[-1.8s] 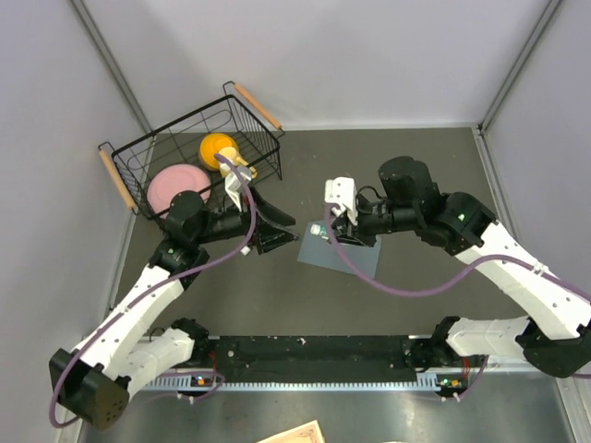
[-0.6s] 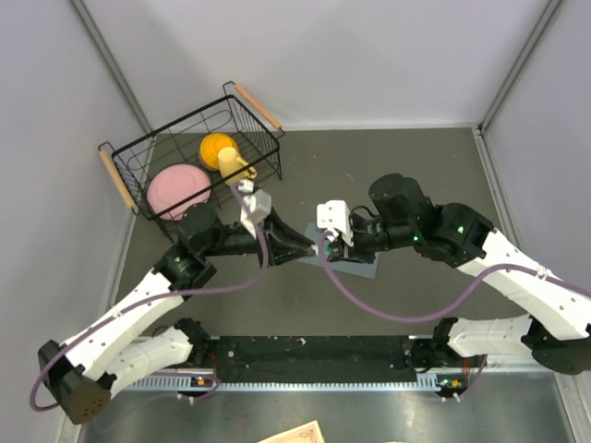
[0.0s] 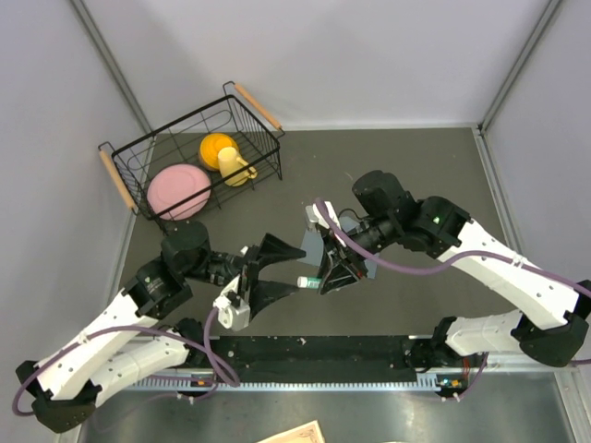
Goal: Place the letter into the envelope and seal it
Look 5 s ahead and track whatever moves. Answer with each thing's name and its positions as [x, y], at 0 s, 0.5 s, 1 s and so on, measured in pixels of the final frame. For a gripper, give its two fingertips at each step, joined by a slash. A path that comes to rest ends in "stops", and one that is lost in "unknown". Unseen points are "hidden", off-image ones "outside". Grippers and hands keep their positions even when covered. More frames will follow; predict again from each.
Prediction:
green and white glue stick: [316, 283] [316, 286] [315, 290] [314, 296] [315, 277] [328, 248] [337, 244] [338, 246] hidden hidden hidden
robot's left gripper: [306, 256]/[299, 289] [314, 274]/[308, 293] [318, 285]/[314, 296] [319, 293]/[315, 301] [318, 283]/[316, 292] [332, 244]/[334, 250] [345, 235]/[347, 241] [342, 240]/[344, 245] [330, 242]/[334, 247] [333, 240]/[337, 245] [338, 233]/[342, 237]
robot's right gripper: [317, 288]/[316, 285] [317, 291]/[316, 288] [316, 293]/[314, 290] [315, 298]/[314, 295] [327, 260]/[325, 235] [363, 234]/[366, 235] [368, 249]/[368, 249] [367, 248]/[367, 248] [370, 251]/[370, 251] [368, 256]/[368, 256] [369, 258]/[369, 258]

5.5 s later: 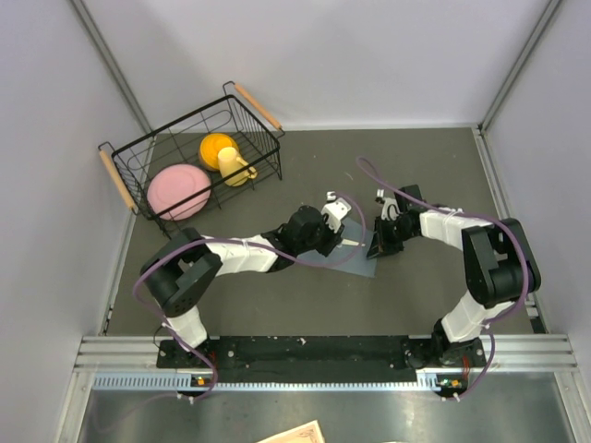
robot's left gripper: [337, 235]/[341, 239] [343, 237]/[348, 241] [338, 239]/[343, 243] [334, 236]/[339, 240] [329, 238]/[334, 241] [336, 243]/[341, 247] [328, 238]/[333, 242] [339, 241]/[344, 245] [325, 245]/[330, 248] [320, 237]/[325, 240] [315, 231]/[317, 235]
robot's right gripper: [368, 257]/[368, 257] [367, 257]/[367, 257] [367, 257]/[367, 257] [367, 257]/[367, 257] [367, 257]/[367, 257] [367, 257]/[367, 257] [367, 257]/[367, 257] [367, 257]/[367, 257] [367, 257]/[367, 257] [367, 257]/[367, 257] [359, 235]/[378, 231]

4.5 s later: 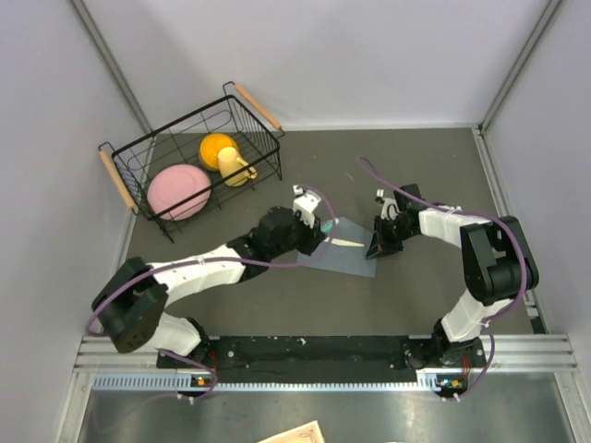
green and white glue stick: [326, 227] [318, 232] [308, 238] [301, 242] [298, 243] [295, 240] [293, 238] [290, 236] [291, 235] stops
blue-grey envelope: [338, 247] [339, 247] [339, 247] [339, 247] [339, 247] [337, 249] [344, 239] [350, 234] [350, 239] stops
cream folded letter: [339, 251] [340, 251] [340, 251] [340, 251] [340, 251] [338, 252] [345, 241] [351, 236] [350, 240] stops
robot's left gripper: [321, 232]/[326, 236] [313, 233]/[316, 238] [295, 241]/[297, 245] [295, 249]/[297, 252] [293, 247]/[295, 251] [289, 246]/[291, 248] [287, 244]/[290, 246] [285, 242]/[288, 244] [286, 241]/[289, 242] [288, 240]/[291, 240] [291, 242]/[295, 242]
robot's right gripper: [367, 257]/[367, 257] [360, 230]/[381, 222] [366, 214]/[381, 192] [354, 220]/[364, 206] [343, 233]/[348, 223] [349, 232]/[349, 232] [359, 221]/[359, 221] [366, 219]/[366, 219] [366, 226]/[370, 221] [366, 226]/[369, 221] [362, 230]/[364, 227]

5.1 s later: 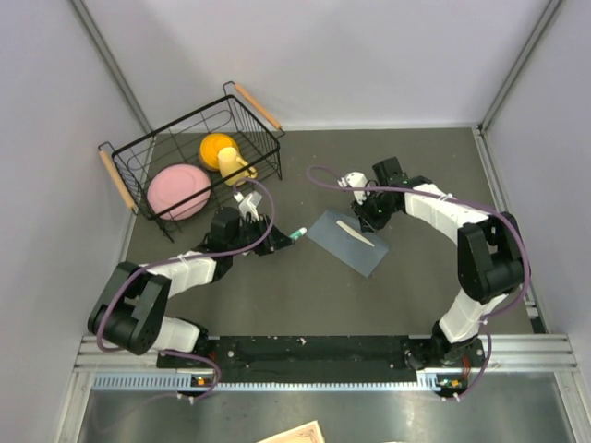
green and white glue stick: [295, 235] [297, 232] [298, 227] [298, 218] [292, 216] [287, 218] stops
blue-grey envelope: [347, 242] [345, 244] [343, 247] [338, 249] [335, 252] [333, 253] stops
robot's left gripper: [292, 242]/[295, 241] [291, 240]/[295, 239] [301, 235]/[304, 234] [301, 225]/[304, 225] [287, 224]/[290, 225] [281, 223]/[284, 224] stops
robot's right gripper: [362, 231]/[364, 228] [354, 246]/[358, 240] [351, 248]/[355, 243] [351, 245]/[351, 245] [340, 245]/[340, 245] [337, 252]/[337, 252] [332, 244]/[333, 245] [326, 237]/[334, 246] [312, 240]/[318, 247] [311, 240]/[315, 250] [303, 247]/[307, 256]

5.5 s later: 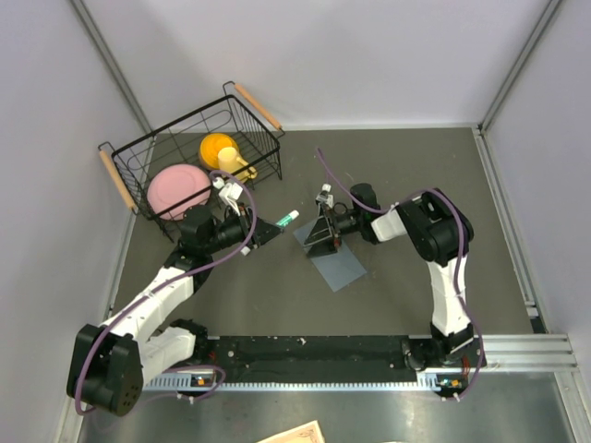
green and white glue stick: [285, 221] [287, 221] [288, 220] [288, 214] [286, 214] [284, 211] stops
robot's left gripper: [281, 227]/[284, 229] [283, 227]/[286, 228] [284, 226]/[286, 227] [284, 221]/[286, 222] [281, 220]/[284, 221] [280, 221]/[282, 221] stops
robot's right gripper: [303, 245]/[307, 255] [306, 249]/[311, 259] [308, 251]/[314, 259] [310, 249]/[315, 259] [309, 245]/[315, 257] [305, 240]/[312, 252] [301, 234]/[309, 247] [299, 231]/[306, 244] [301, 234]/[310, 248] [297, 227]/[301, 241] [299, 230]/[301, 245]

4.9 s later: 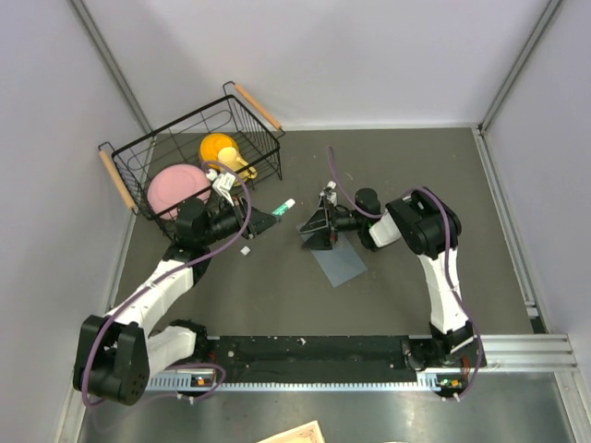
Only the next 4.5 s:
green and white glue stick: [283, 209] [283, 209] [283, 210] [284, 211] [284, 212] [285, 214] [283, 221] [282, 235] [292, 250] [299, 257]
robot's left gripper: [278, 217]/[280, 217] [278, 217]/[281, 218] [278, 217]/[281, 218] [279, 218]/[281, 219] [279, 219]/[282, 220] [280, 219]/[282, 220] [280, 225]/[282, 228] [282, 239]/[282, 247] [292, 246]/[290, 252] [297, 249]/[294, 254]
robot's right gripper: [299, 232]/[301, 246] [301, 221]/[301, 232] [305, 229]/[308, 242] [309, 229]/[309, 242] [305, 227]/[306, 240] [309, 238]/[312, 248] [315, 234]/[319, 241] [341, 230]/[345, 203] [315, 263]/[313, 248] [300, 266]/[298, 257]

